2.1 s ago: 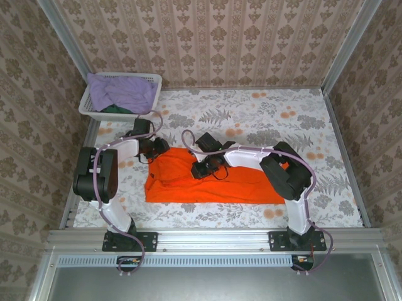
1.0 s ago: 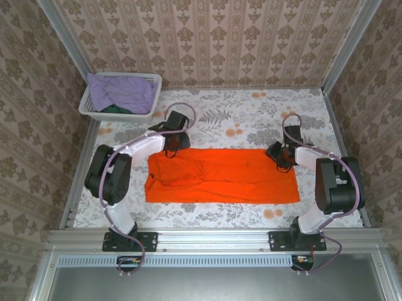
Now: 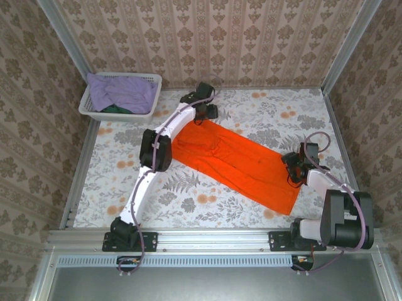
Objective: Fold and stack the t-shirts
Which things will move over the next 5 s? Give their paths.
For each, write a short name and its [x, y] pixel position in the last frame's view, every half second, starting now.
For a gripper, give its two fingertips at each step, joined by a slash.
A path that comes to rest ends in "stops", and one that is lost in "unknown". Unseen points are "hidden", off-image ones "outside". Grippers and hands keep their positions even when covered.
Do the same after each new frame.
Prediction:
orange t-shirt: [231, 163] [231, 163] [231, 163] [231, 157] [231, 150] [231, 150] [228, 150] [213, 159] [208, 161] stops
robot's left gripper: [203, 116]/[213, 115] [179, 112]/[190, 110] [179, 142]/[189, 138] [186, 131]/[195, 128] [196, 111]/[206, 107] [197, 97]/[214, 93] [153, 133]/[173, 125] [139, 149]/[157, 137] [160, 141]/[177, 134] [180, 126]/[194, 123] [188, 118]/[203, 118]
robot's right gripper: [286, 160]/[291, 172] [290, 152]/[298, 165] [281, 153]/[290, 164] [281, 153]/[290, 164] [279, 153]/[289, 163] [245, 160]/[254, 163] [238, 181]/[245, 182] [199, 192]/[206, 194] [185, 191]/[197, 193] [214, 165]/[227, 169] [249, 151]/[262, 157]

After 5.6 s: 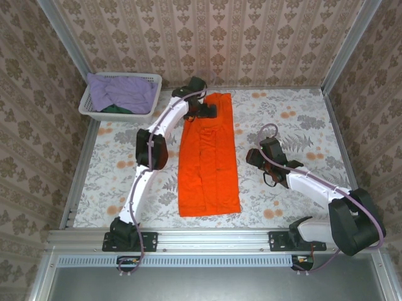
robot's left gripper: [194, 117]/[212, 116] [168, 118]/[190, 118] [166, 196]/[180, 197] [179, 208]/[189, 207] [179, 211]/[190, 211] [181, 212]/[184, 212] [171, 214]/[181, 214] [171, 215]/[179, 215] [172, 215]/[177, 215] [180, 214]/[181, 214] [182, 213]/[182, 213]
robot's right gripper: [251, 155]/[265, 160] [250, 157]/[263, 161] [235, 196]/[246, 198] [236, 204]/[245, 206] [236, 207]/[242, 209] [238, 209]/[238, 209] stops

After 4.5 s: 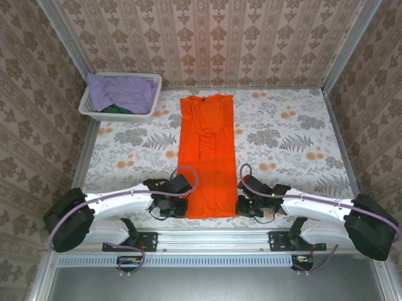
orange t-shirt: [207, 159] [208, 160] [208, 159] [208, 152] [208, 143] [208, 136] [208, 135] [208, 135] [209, 137] [217, 151] [216, 156]
robot's left gripper: [181, 214]/[182, 214] [182, 213]/[182, 213] [178, 217]/[178, 217] [178, 178]/[178, 178] [174, 151]/[174, 151] [180, 140]/[180, 140] [169, 135]/[178, 130] [195, 145]/[201, 144] [193, 164]/[198, 164] [202, 181]/[207, 181] [187, 187]/[194, 188]
robot's right gripper: [237, 212]/[237, 212] [239, 211]/[239, 211] [239, 214]/[240, 214] [232, 180]/[232, 180] [233, 153]/[234, 153] [236, 144]/[237, 145] [236, 133]/[243, 138] [230, 155]/[231, 156] [229, 167]/[230, 168] [237, 185]/[239, 185] [246, 186]/[253, 188]

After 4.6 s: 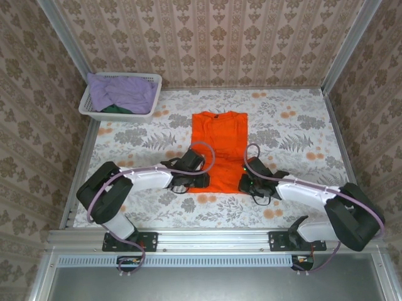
orange t-shirt: [219, 154] [215, 157] [212, 160] stops
robot's left gripper: [200, 182]/[206, 182] [185, 183]/[193, 183] [181, 165]/[191, 162] [181, 164]/[193, 160] [189, 161]/[200, 159] [187, 160]/[195, 157] [178, 156]/[192, 153] [170, 195]/[182, 195] [168, 192]/[176, 190] [172, 194]/[178, 193] [175, 192]/[175, 192]
robot's right gripper: [241, 186]/[243, 187] [245, 183]/[251, 186] [225, 178]/[230, 179] [227, 168]/[231, 169] [231, 163]/[235, 164] [233, 164]/[237, 165] [233, 170]/[241, 173] [235, 202]/[247, 205] [230, 201]/[240, 204] [228, 203]/[235, 205] [230, 203]/[231, 203]

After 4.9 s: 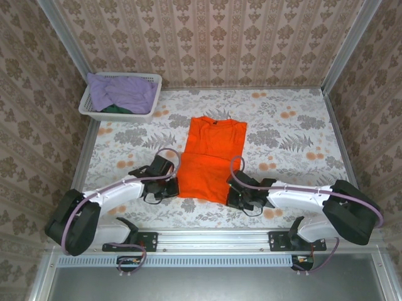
orange t-shirt: [212, 161] [213, 167] [213, 172] [214, 167] [214, 156] [214, 152] [213, 152] [213, 153] [212, 155] [211, 162] [209, 170]
robot's left gripper: [176, 192]/[176, 192] [179, 199]/[179, 199] [180, 204]/[180, 204] [179, 187]/[179, 187] [182, 151]/[182, 151] [187, 127]/[188, 126] [182, 118]/[191, 109] [202, 148]/[206, 147] [197, 169]/[200, 168] [198, 184]/[202, 183] [177, 188]/[184, 187]
robot's right gripper: [229, 203]/[230, 203] [237, 208]/[237, 208] [240, 214]/[241, 214] [239, 200]/[240, 200] [243, 166]/[243, 166] [241, 143]/[242, 143] [249, 132]/[256, 138] [226, 157]/[228, 159] [224, 172]/[226, 173] [222, 187]/[225, 188] [230, 192]/[237, 193]

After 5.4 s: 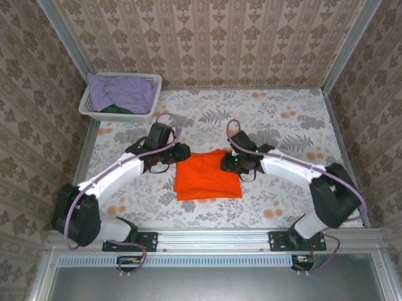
orange t-shirt: [208, 176] [208, 172] [210, 170] [215, 169] [217, 168] stops
robot's left gripper: [183, 155]/[189, 153] [182, 157]/[186, 155] [178, 156]/[182, 154] [178, 148]/[187, 146] [211, 151]/[217, 151] [199, 144]/[204, 143] [194, 147]/[202, 146] [178, 136]/[200, 138] [144, 164]/[167, 162] [149, 167]/[171, 164] [153, 166]/[175, 164]
robot's right gripper: [223, 167]/[228, 168] [224, 160]/[228, 161] [224, 153]/[231, 159] [237, 151]/[245, 159] [237, 150]/[238, 150] [238, 149]/[239, 149] [244, 142]/[250, 147] [269, 150]/[281, 159] [258, 174]/[272, 182] [241, 174]/[253, 178] [240, 171]/[245, 172]

